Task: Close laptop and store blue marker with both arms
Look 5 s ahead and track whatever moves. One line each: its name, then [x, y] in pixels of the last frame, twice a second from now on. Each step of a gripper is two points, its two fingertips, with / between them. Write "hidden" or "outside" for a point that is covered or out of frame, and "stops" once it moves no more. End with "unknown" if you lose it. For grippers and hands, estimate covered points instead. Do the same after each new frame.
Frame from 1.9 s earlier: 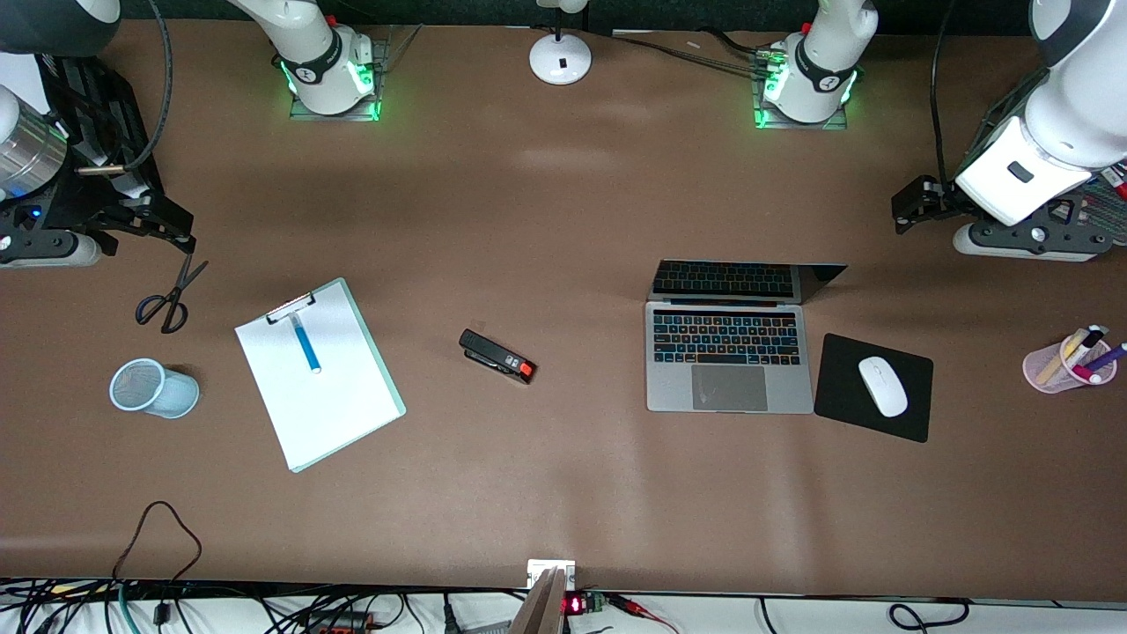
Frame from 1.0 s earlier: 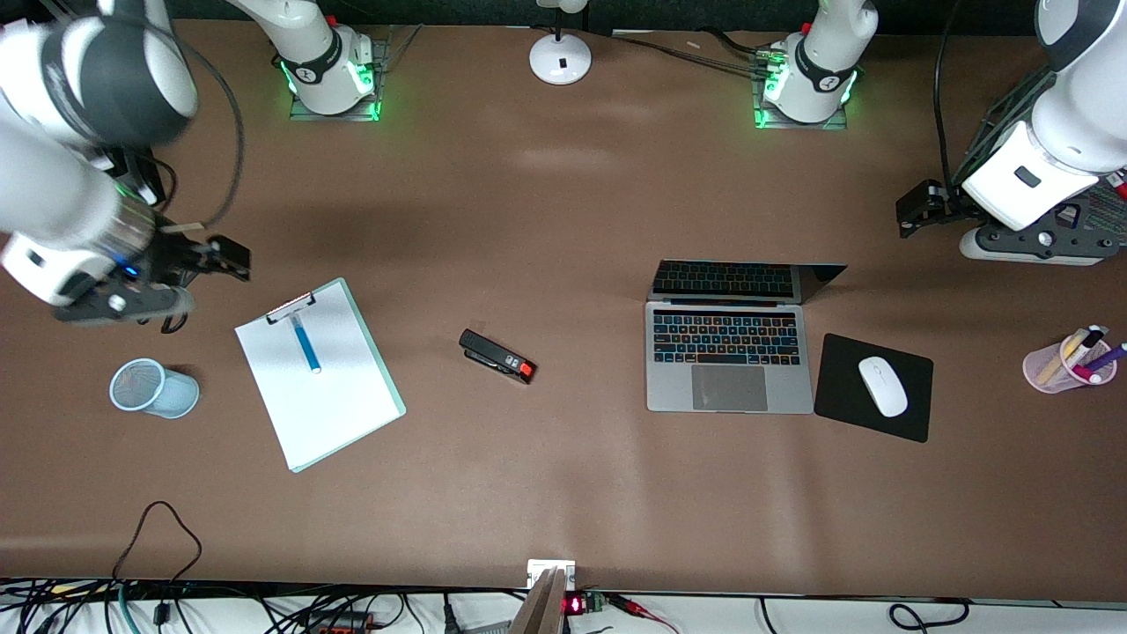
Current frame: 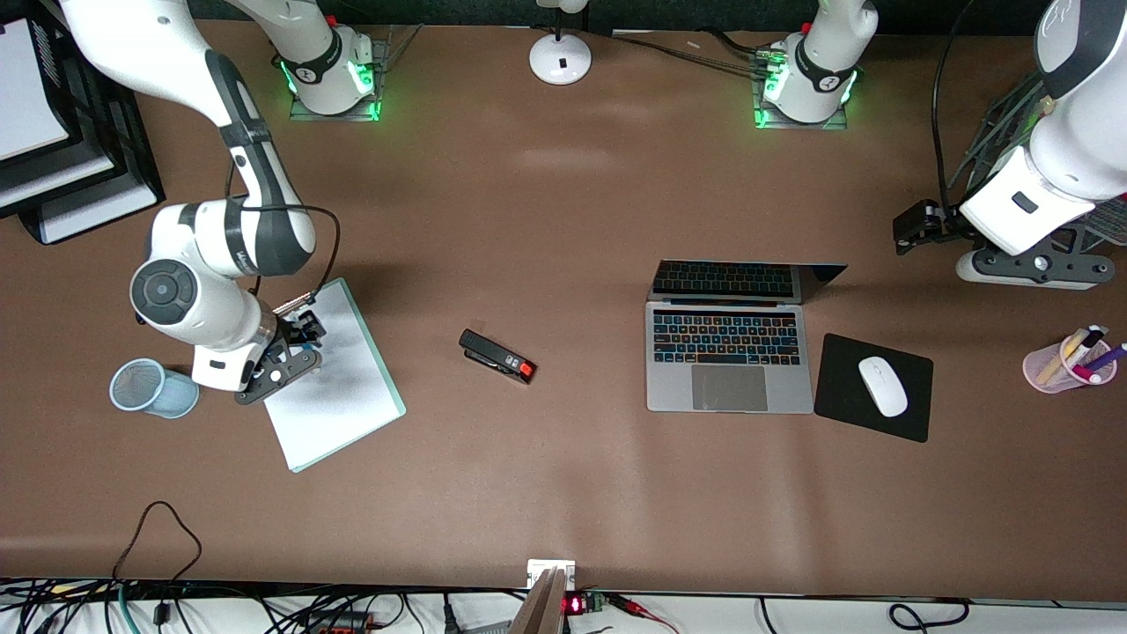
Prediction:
blue marker: [306, 343] hidden hidden hidden hidden hidden [174, 377] [143, 370] [117, 372] [115, 379] [126, 383]
robot's left gripper: [899, 250]/[971, 254] [894, 247]/[965, 252] [885, 240]/[952, 245] [895, 240]/[933, 243] [894, 236]/[895, 236] [859, 230]/[860, 230] [775, 231]/[776, 231] [751, 237]/[751, 237] [737, 255]/[738, 255] [746, 285]/[746, 285] [742, 318]/[743, 318]
robot's right gripper: [280, 365]/[314, 344] [286, 370]/[310, 355] [296, 372]/[316, 360] [304, 371]/[316, 362] [291, 376]/[300, 371] [237, 387]/[245, 379] [201, 392]/[207, 382] [160, 377]/[166, 366] [131, 378]/[137, 368] [134, 389]/[139, 379] [143, 392]/[148, 382]

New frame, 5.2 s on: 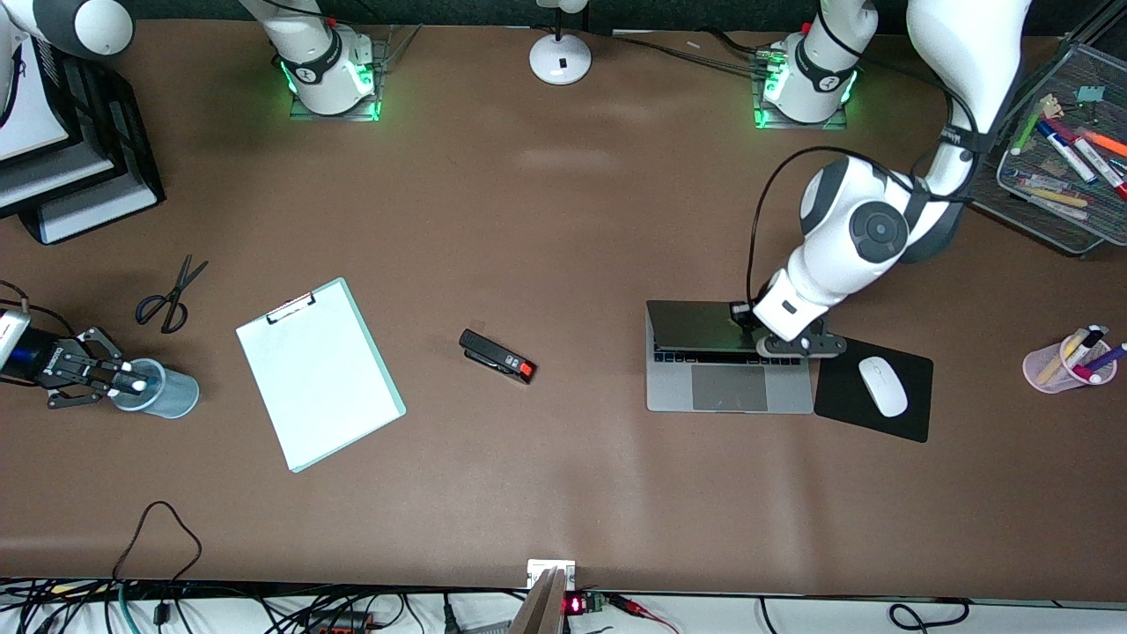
blue marker: [130, 384] [146, 396] stops
robot's left gripper: [744, 329]/[744, 329] [748, 352]/[748, 352] [749, 362]/[750, 362] [744, 390]/[744, 390] [723, 391]/[724, 391] [719, 391]/[728, 392] [738, 395]/[782, 398] [761, 358]/[821, 360] [796, 330]/[864, 334] [859, 269]/[932, 279] [943, 222]/[1012, 225]
robot's right gripper: [144, 392]/[150, 380] [122, 409]/[144, 362] [134, 399]/[158, 353] [149, 360]/[188, 331] [150, 315]/[207, 301] [147, 271]/[213, 264] [115, 230]/[183, 225] [88, 229]/[159, 225] [95, 216]/[163, 221] [96, 198]/[165, 199] [93, 191]/[163, 190]

